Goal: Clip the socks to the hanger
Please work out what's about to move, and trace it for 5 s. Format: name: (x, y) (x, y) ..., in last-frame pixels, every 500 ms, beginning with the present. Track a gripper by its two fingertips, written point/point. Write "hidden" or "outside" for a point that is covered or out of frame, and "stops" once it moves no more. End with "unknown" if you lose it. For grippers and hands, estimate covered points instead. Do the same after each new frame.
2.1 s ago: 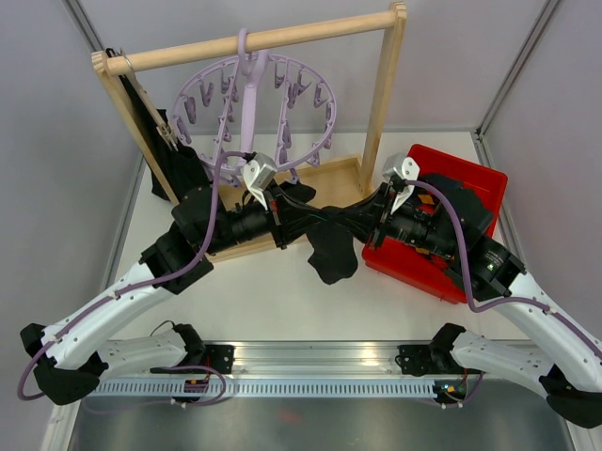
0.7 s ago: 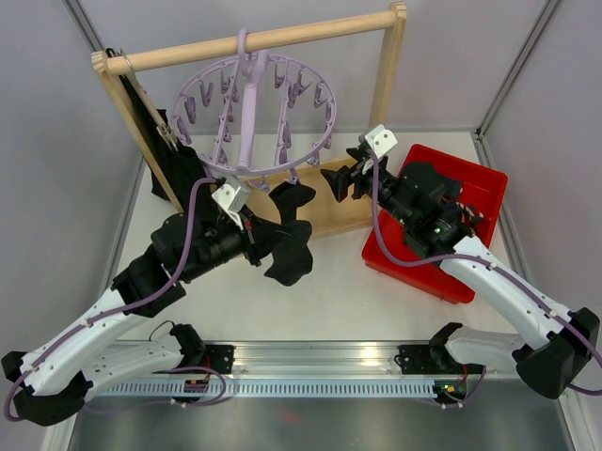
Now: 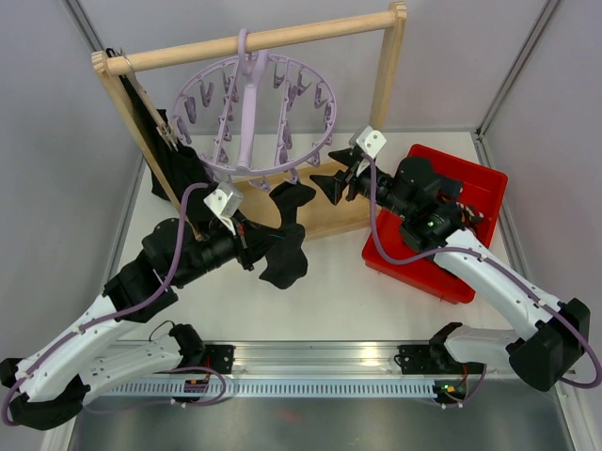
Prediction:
purple round clip hanger: (253, 113) (253, 113) (253, 113) (249, 113) (252, 114) (258, 117) (258, 120) (259, 123) stops
black sock: (285, 257) (284, 258) (283, 259) (284, 259) (289, 250) (300, 243) (312, 238) (312, 235) stops
black sock: (292, 201) (292, 201) (291, 201) (281, 204) (267, 209) (272, 210) (266, 212) (263, 212) (258, 211) (254, 211) (252, 211)
robot's left gripper: (283, 232)/(283, 232) (283, 232)/(283, 232) (283, 234)/(283, 234) (284, 233)/(284, 233) (291, 223)/(291, 223) (297, 217)/(297, 217) (306, 216)/(306, 216) (302, 215)/(302, 215) (292, 221)/(292, 221) (292, 221)/(292, 221) (295, 217)/(295, 217)
robot's right gripper: (311, 176)/(329, 154) (304, 171)/(322, 150) (303, 162)/(318, 145) (299, 164)/(307, 156) (288, 176)/(296, 169) (293, 177)/(301, 170) (290, 182)/(297, 175) (289, 184)/(295, 177) (285, 186)/(292, 178) stops

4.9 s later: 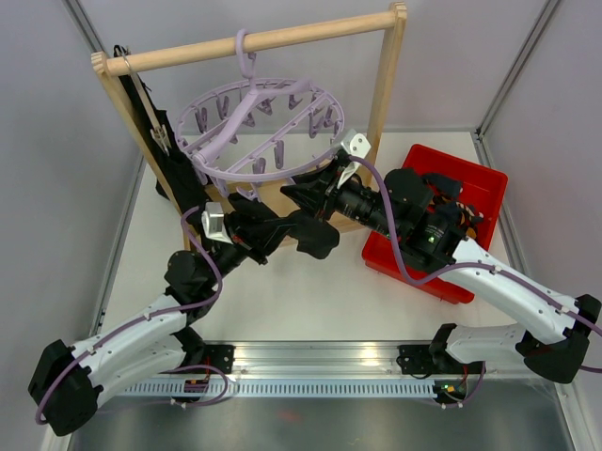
robot's left gripper: (295, 218)/(295, 218) (296, 216)/(296, 216) (296, 215)/(296, 215) (295, 215)/(295, 215) (291, 211)/(291, 211) (290, 206)/(290, 206) (292, 205)/(292, 205) (295, 207)/(295, 207) stops

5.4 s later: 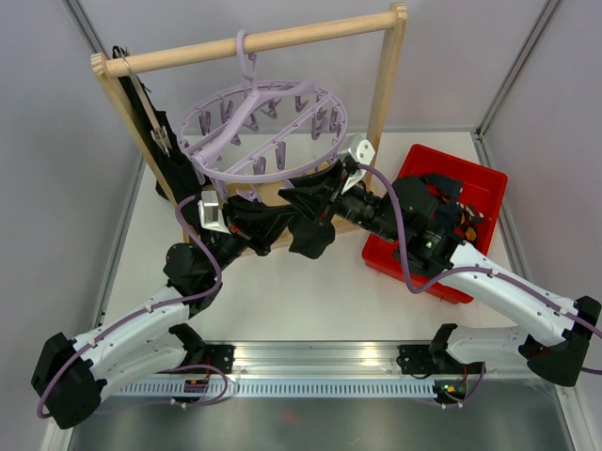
purple round clip hanger: (261, 129) (254, 123) (256, 119) (250, 113) stops
black sock: (310, 234) (317, 232) (308, 233) (280, 223) (295, 214) (297, 209) (300, 209) (302, 216) (303, 209) (305, 215) (304, 207)
black sock: (251, 212) (246, 210) (246, 210) (245, 208) (256, 212) (260, 210) (265, 209) (267, 210) stops
red, yellow and black argyle sock: hidden hidden hidden hidden hidden hidden (433, 248) (431, 246) (430, 245) (426, 237) (429, 208)
robot's left gripper: (297, 206)/(297, 206) (297, 204)/(297, 204) (294, 204)/(295, 205) (275, 201)/(281, 206) (257, 200)/(264, 204) (263, 198)/(272, 202) (276, 210)/(285, 216) (277, 216)/(287, 221) (278, 218)/(288, 224) (279, 218)/(289, 224) (287, 209)/(297, 215)
robot's right gripper: (280, 191)/(285, 183) (273, 209)/(286, 187) (273, 217)/(289, 190) (282, 201)/(305, 176) (314, 172)/(350, 161) (394, 168)/(426, 177) (407, 216)/(432, 226) (420, 230)/(441, 242) (431, 239)/(448, 254) (433, 246)/(433, 246) (437, 188)/(437, 188)

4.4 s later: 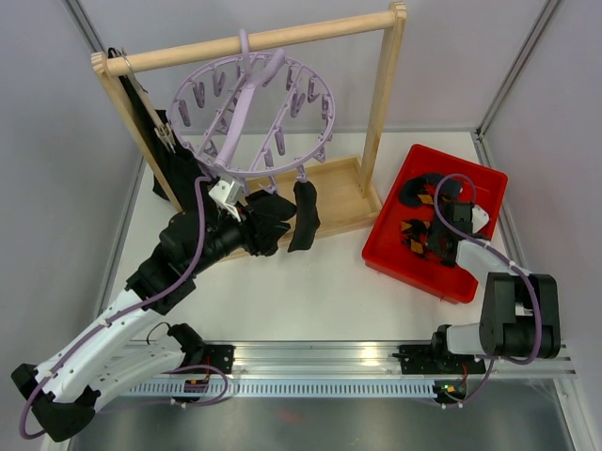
red, yellow and black argyle sock: (425, 241) (433, 210) (391, 198) (360, 198) (351, 199) (349, 201) (349, 207) (347, 209) (343, 206) stops
robot's left gripper: (279, 218)/(289, 224) (286, 210)/(296, 217) (314, 191)/(324, 200) (331, 164)/(342, 173) (340, 176)/(348, 185) (335, 178)/(338, 192) (341, 173)/(340, 188) (338, 181)/(337, 183) (333, 184)/(333, 184) (322, 182)/(322, 182) (324, 177)/(324, 179)
robot's right gripper: (434, 246)/(434, 246) (438, 190)/(438, 190) (397, 177)/(397, 177) (378, 183)/(378, 183) (372, 188)/(372, 188) (371, 192)/(371, 192) (372, 201)/(372, 201) (367, 197)/(367, 197) (364, 195)/(364, 195) (361, 195)/(361, 195) (358, 200)/(358, 200)

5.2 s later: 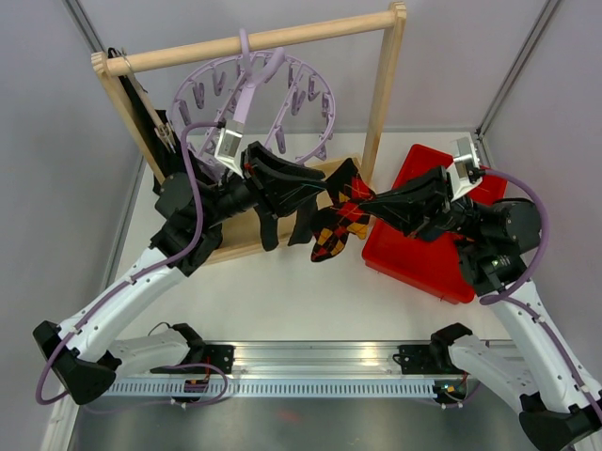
red, yellow and black argyle sock: (340, 210) (350, 210) (351, 206) (348, 208) (348, 205) (350, 200) (349, 202) (346, 206) (341, 213) (346, 218) (303, 235)
robot's left gripper: (324, 173)/(326, 181) (326, 173)/(329, 186) (329, 175)/(328, 190) (337, 174)/(335, 188) (335, 172)/(332, 187) (326, 179)/(323, 195) (334, 176)/(332, 191) (334, 171)/(330, 187) (334, 177)/(334, 178) (329, 185)/(329, 185) (312, 188)/(312, 188)
robot's right gripper: (360, 200)/(360, 200) (372, 202)/(372, 202) (373, 201)/(373, 201) (371, 202)/(371, 202) (367, 199)/(367, 199) (373, 194)/(373, 194) (372, 194)/(372, 194) (367, 198)/(367, 198) (361, 202)/(361, 202) (353, 193)/(366, 164) (349, 170)/(376, 155)

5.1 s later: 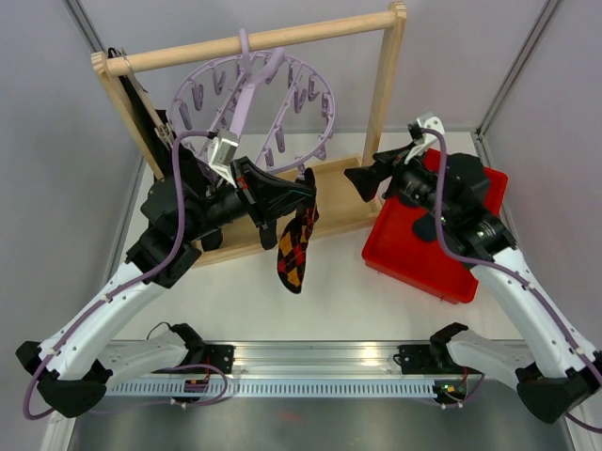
black sock: (303, 212) (303, 211) (300, 212) (295, 213) (295, 214) (295, 214) (287, 217) stops
black sock: (269, 212) (269, 212) (268, 203) (265, 211) (264, 211) (263, 211) (255, 213) stops
red, yellow and black argyle sock: (297, 237) (307, 224) (276, 217) (274, 220) (272, 219) (270, 219) (263, 221) stops
robot's left gripper: (311, 188)/(311, 188) (293, 193)/(293, 193) (270, 185)/(270, 185) (264, 181)/(264, 181) (264, 181)/(264, 181) (261, 181)/(261, 181) (250, 184)/(250, 184) stops
robot's right gripper: (347, 170)/(373, 155) (336, 158)/(363, 143) (324, 142)/(350, 128) (317, 134)/(336, 122) (320, 133)/(322, 132) (316, 154)/(318, 152) (305, 169)/(320, 154) (293, 179)/(311, 160) (295, 170)/(317, 153) (293, 171)/(314, 154) (291, 163)/(310, 148)

